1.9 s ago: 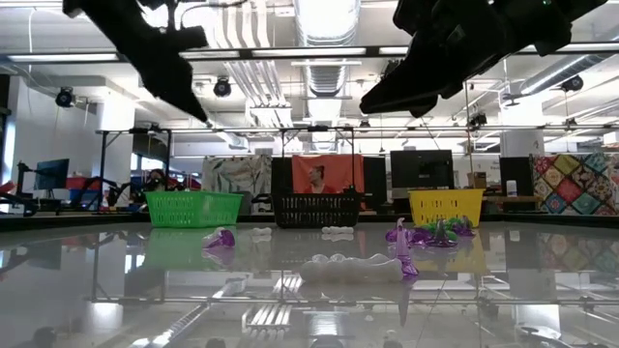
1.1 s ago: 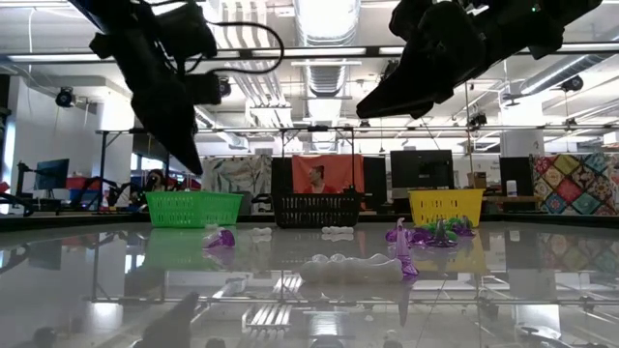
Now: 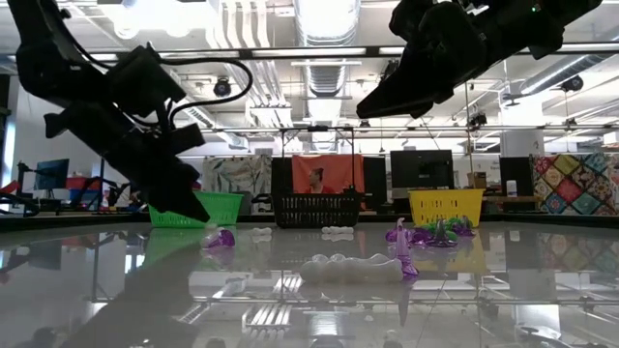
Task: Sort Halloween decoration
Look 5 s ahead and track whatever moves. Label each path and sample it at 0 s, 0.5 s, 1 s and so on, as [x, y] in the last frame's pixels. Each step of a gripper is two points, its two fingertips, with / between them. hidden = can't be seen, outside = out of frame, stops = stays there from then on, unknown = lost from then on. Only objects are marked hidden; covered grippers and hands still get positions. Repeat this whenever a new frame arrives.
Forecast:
white plastic vampire teeth: [212, 227] [214, 228] [216, 229] [221, 219] [226, 183] [229, 161] hidden hidden hidden hidden hidden
robot's left gripper: [206, 218]/[206, 218] [203, 223]/[207, 226] [203, 232]/[204, 232] [214, 216]/[214, 216] [216, 206]/[216, 206] [203, 154]/[203, 154] [192, 173]/[192, 173] [229, 130]/[229, 130] [232, 125]/[232, 125] [233, 123]/[233, 123] [236, 118]/[236, 118]
robot's right gripper: [357, 113]/[357, 116] [357, 113]/[357, 116] [357, 113]/[357, 116] [357, 113]/[357, 116] [357, 113]/[357, 117] [357, 113]/[357, 117] [355, 109]/[355, 114] [445, 142]/[450, 145] [467, 177]/[480, 180] [459, 206]/[472, 209] [457, 220]/[470, 224]

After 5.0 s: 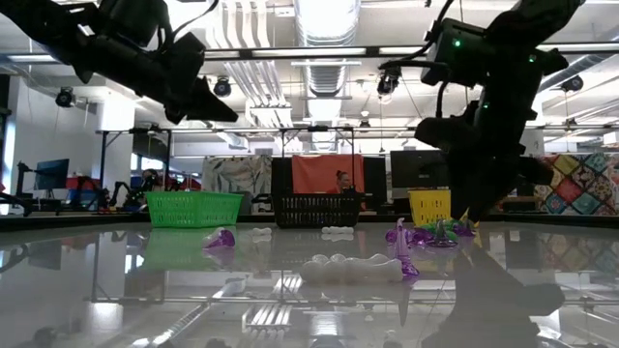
purple plastic witch hat: [465, 225] [466, 225] [468, 224] [469, 222] [471, 220] [431, 204] [381, 184] [331, 164] hidden hidden hidden
robot's left gripper: [236, 118]/[236, 118] [236, 117]/[236, 117] [238, 129]/[238, 129] [245, 126]/[245, 126] [246, 124]/[246, 124] [247, 121]/[247, 121] [254, 100]/[254, 100] [259, 76]/[259, 76] [259, 76]/[259, 76] [242, 143]/[242, 143] [252, 183]/[252, 183]
robot's right gripper: [457, 220]/[470, 224] [460, 221]/[472, 225] [461, 222]/[473, 225] [465, 223]/[476, 225] [469, 220]/[469, 220] [452, 179]/[452, 179] [365, 114]/[365, 115] [330, 158]/[330, 159] [329, 161]/[332, 162] [325, 126]/[333, 129] [329, 106]/[336, 110]

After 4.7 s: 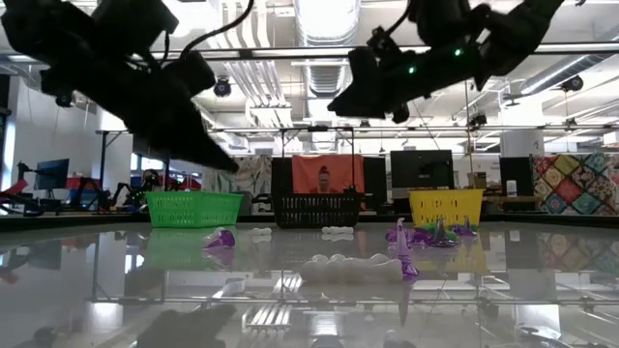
white plastic vampire teeth: [262, 231] [266, 231] [269, 230] [255, 185] [233, 145] [203, 168] hidden hidden hidden hidden hidden
robot's left gripper: [235, 171]/[235, 171] [255, 200]/[257, 201] [265, 229]/[271, 234] [264, 206]/[265, 206] [230, 132]/[230, 132] [197, 170]/[198, 170] [196, 172]/[201, 172] [230, 131]/[233, 129] [238, 118]/[241, 116] [242, 110]/[245, 107] [250, 84]/[253, 81]
robot's right gripper: [327, 110]/[334, 113] [329, 107]/[335, 110] [331, 110]/[337, 113] [331, 111]/[337, 114] [331, 111]/[337, 114] [330, 108]/[335, 112] [327, 110]/[332, 115] [383, 129]/[389, 140] [536, 133]/[544, 141] outside outside

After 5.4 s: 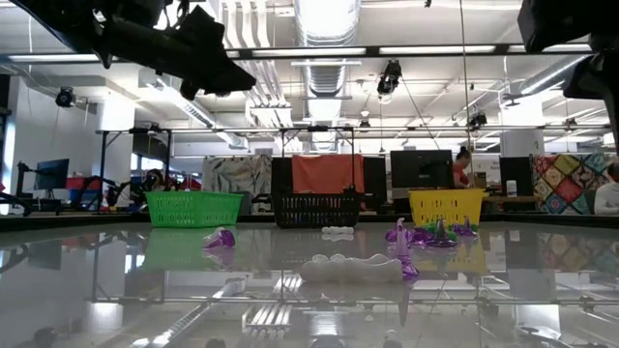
white plastic vampire teeth: hidden hidden [514, 249] [370, 248] [255, 247] [177, 246] [113, 244] [94, 243] [92, 243] [105, 243] [136, 244]
green plastic toy: hidden hidden hidden hidden hidden [480, 119] [395, 72] [348, 51] [348, 59] [348, 73] [349, 90]
robot's right gripper: outside outside outside outside outside [551, 174]/[551, 174] [358, 53]/[358, 53] [329, 51]/[329, 51] [342, 47]/[342, 47] [338, 61]/[338, 61] [342, 81]/[342, 82]

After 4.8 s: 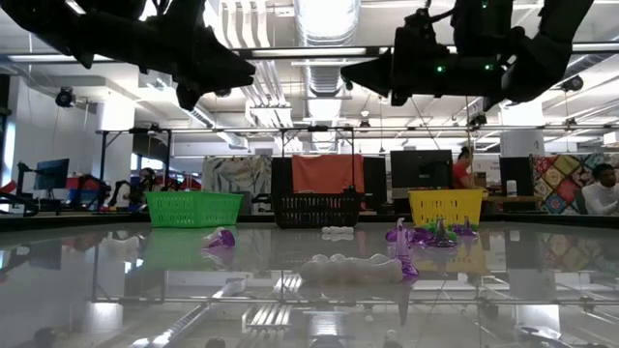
white plastic vampire teeth: [123, 244] [157, 246] [201, 247] [235, 248] [280, 249] [330, 249] [379, 249] [426, 249] [463, 249] [470, 248] [470, 248]
green plastic toy: [348, 83] [350, 100] [345, 114] [340, 116] [340, 120] [337, 138] [336, 148] hidden hidden hidden hidden
robot's left gripper: [251, 80]/[253, 73] [249, 84]/[252, 78] [249, 84]/[252, 79] [248, 86]/[251, 80] [248, 85]/[251, 80] [242, 89]/[246, 87] [234, 89]/[239, 90] [231, 98]/[236, 99] [243, 108]/[245, 105] [243, 101]/[242, 97] [243, 96]/[242, 90]
robot's right gripper: [341, 75]/[341, 75] [343, 93]/[343, 93] [337, 108]/[337, 109] [333, 110]/[333, 110] [334, 112]/[335, 112] [340, 159]/[340, 160] [383, 169]/[383, 169] [434, 178]/[438, 176] [420, 164]/[429, 161] [405, 145]/[409, 147] [418, 127]/[432, 139]

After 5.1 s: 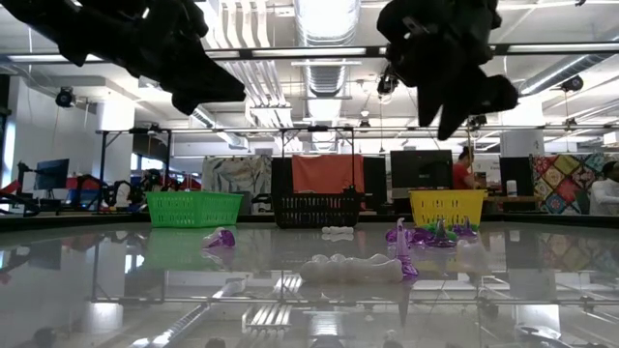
white plastic vampire teeth: [470, 248] [470, 248] [472, 248] [544, 240] [574, 235] [575, 235] [576, 235] [576, 235] [576, 233] [575, 226] [574, 219]
robot's left gripper: [243, 96]/[242, 90] [243, 99]/[243, 95] [242, 99]/[243, 97] [243, 99]/[243, 97] [246, 93]/[246, 91] [258, 53]/[259, 49] [258, 49]/[260, 46] [257, 52]/[259, 49] stops
robot's right gripper: [426, 129]/[441, 140] [466, 152]/[489, 162] [457, 203]/[480, 209] [480, 236]/[495, 237] [538, 195]/[543, 190] [498, 185]/[499, 181] [533, 181]/[536, 180] [554, 198]/[571, 200] [570, 225]/[589, 224] [578, 245]/[591, 243] [581, 242]/[581, 242]

